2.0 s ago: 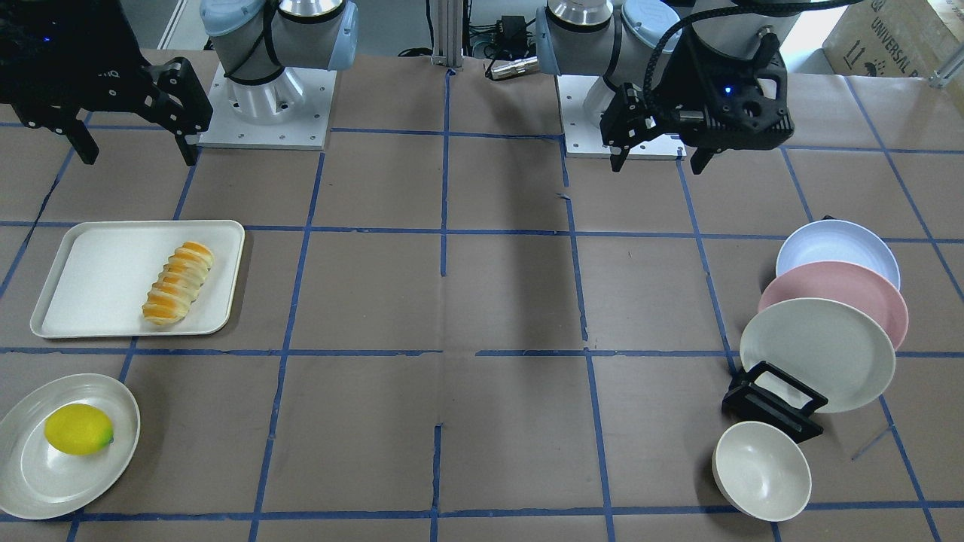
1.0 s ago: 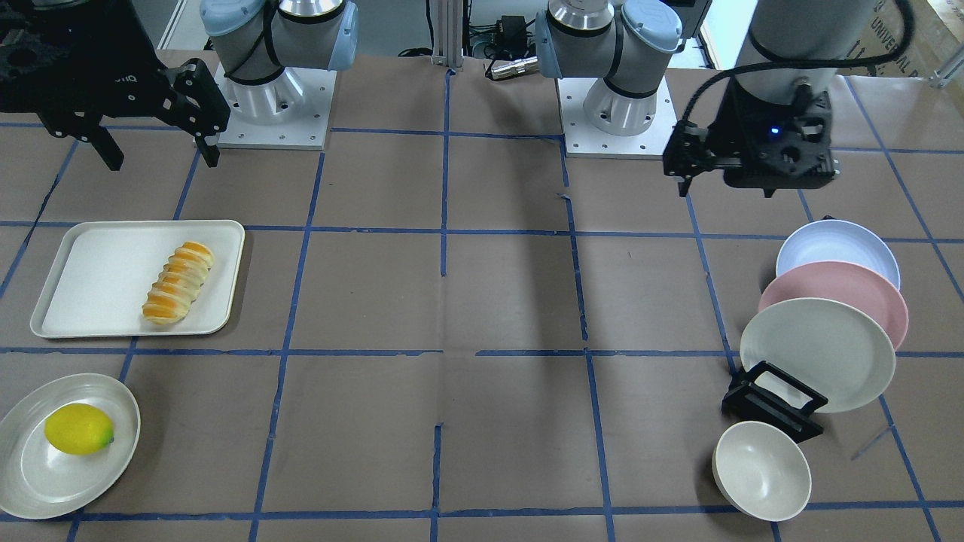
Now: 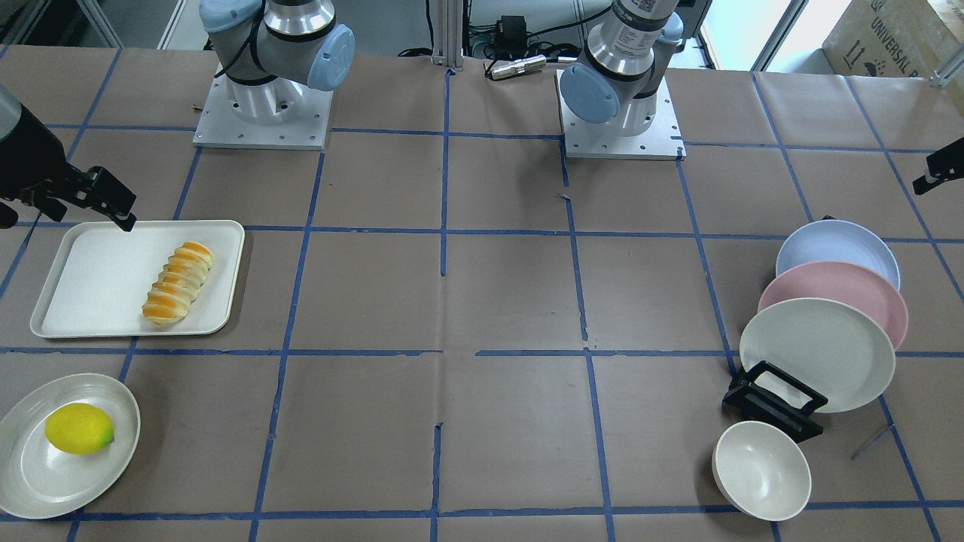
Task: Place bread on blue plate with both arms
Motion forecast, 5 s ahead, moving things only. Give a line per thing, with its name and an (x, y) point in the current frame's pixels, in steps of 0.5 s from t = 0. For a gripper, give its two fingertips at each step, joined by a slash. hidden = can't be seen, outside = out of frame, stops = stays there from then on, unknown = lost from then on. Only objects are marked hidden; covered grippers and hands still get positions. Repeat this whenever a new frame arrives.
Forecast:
striped bread loaf: (178, 283) (178, 283) (178, 283) (178, 283) (178, 283) (177, 283) (174, 283) (170, 283) (162, 281) (146, 272) (173, 268)
blue plate: (838, 268) (838, 268) (838, 268) (838, 268) (836, 267) (859, 250) (857, 231) (813, 215) (751, 212) (613, 272) (537, 291)
robot's left gripper: outside/(918, 191) (954, 256)/(918, 246) (913, 288)/(883, 276) (894, 304)/(867, 292) (883, 305)/(868, 298) (898, 295)/(895, 294) (931, 240)/(928, 238) (909, 198)/(907, 197) (808, 242)/(804, 242) (673, 291)/(669, 290) (595, 303)/(591, 303)
robot's right gripper: (131, 226)/(66, 217) (159, 256)/(102, 243) (176, 277)/(123, 265) (186, 290)/(135, 278) (192, 288)/(143, 276) (200, 284)/(153, 271) (196, 282)/(161, 273) (182, 281)/(174, 280) (172, 280)/(164, 278) (154, 267)/(145, 266) (142, 247)/(131, 246)

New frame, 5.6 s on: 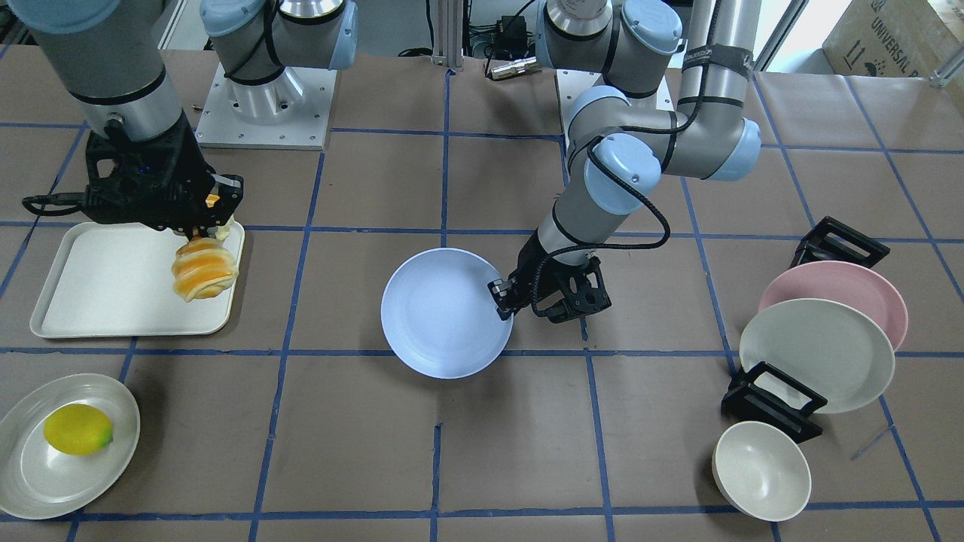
striped bread loaf: (205, 262) (231, 263) (291, 273) (368, 294) (437, 319) (449, 322) stops
robot's left gripper: (506, 314)/(503, 315) (544, 315)/(518, 322) (653, 297)/(598, 307) (771, 232)/(705, 248) (774, 196)/(704, 213) (704, 232)/(634, 244) (692, 235)/(622, 246) (691, 231)/(623, 241) (697, 229)/(627, 237) (708, 219)/(637, 228) (700, 210)/(631, 218)
robot's right gripper: (211, 245)/(203, 245) (232, 245)/(223, 246) (294, 253)/(286, 254) (371, 269)/(364, 270) (441, 305)/(435, 307) (445, 317)/(440, 319) (443, 313)/(437, 315) (456, 306)/(424, 318) (461, 297)/(409, 315) (377, 274)/(308, 286) (231, 198)/(143, 197)

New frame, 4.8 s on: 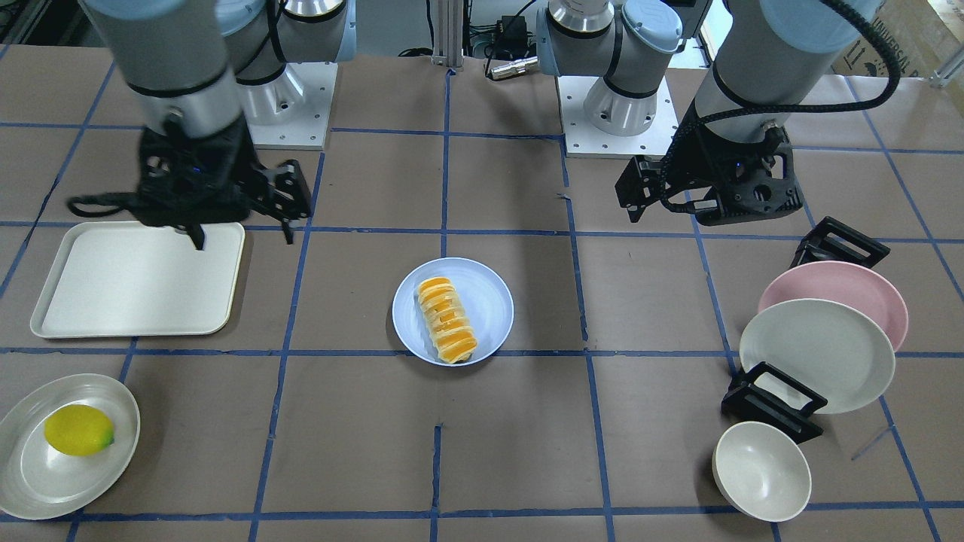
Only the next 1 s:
robot's left gripper: (704, 208)/(634, 217) (688, 217)/(620, 224) (683, 219)/(616, 225)
robot's right gripper: (292, 240)/(212, 245) (215, 183)/(126, 180) (214, 172)/(122, 170)

